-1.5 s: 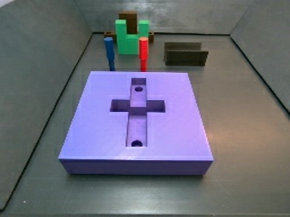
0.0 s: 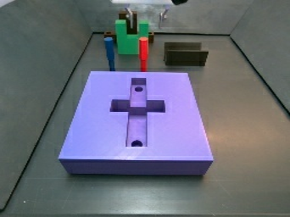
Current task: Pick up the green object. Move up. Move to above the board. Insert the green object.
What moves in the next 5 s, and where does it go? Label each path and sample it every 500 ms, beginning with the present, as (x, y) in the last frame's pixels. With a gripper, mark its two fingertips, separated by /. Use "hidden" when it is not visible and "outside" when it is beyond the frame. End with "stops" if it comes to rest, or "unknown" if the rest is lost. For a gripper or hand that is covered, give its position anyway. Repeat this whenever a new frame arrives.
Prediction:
green U-shaped block: (132, 38) (134, 38) (135, 38) (136, 33) (135, 19) (134, 6) hidden hidden hidden hidden (120, 17)
gripper: (159, 27)/(133, 27) (152, 33)/(140, 33) (153, 33)/(141, 33) (152, 34)/(141, 33) (152, 35)/(140, 34) (154, 10)/(141, 10) outside outside outside outside (167, 0)/(136, 1)

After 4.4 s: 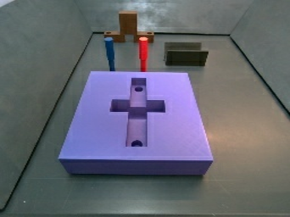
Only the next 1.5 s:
green U-shaped block: hidden (117, 7) (134, 54) (134, 79)
gripper: outside outside (172, 45)/(145, 46) (167, 73)/(144, 73)

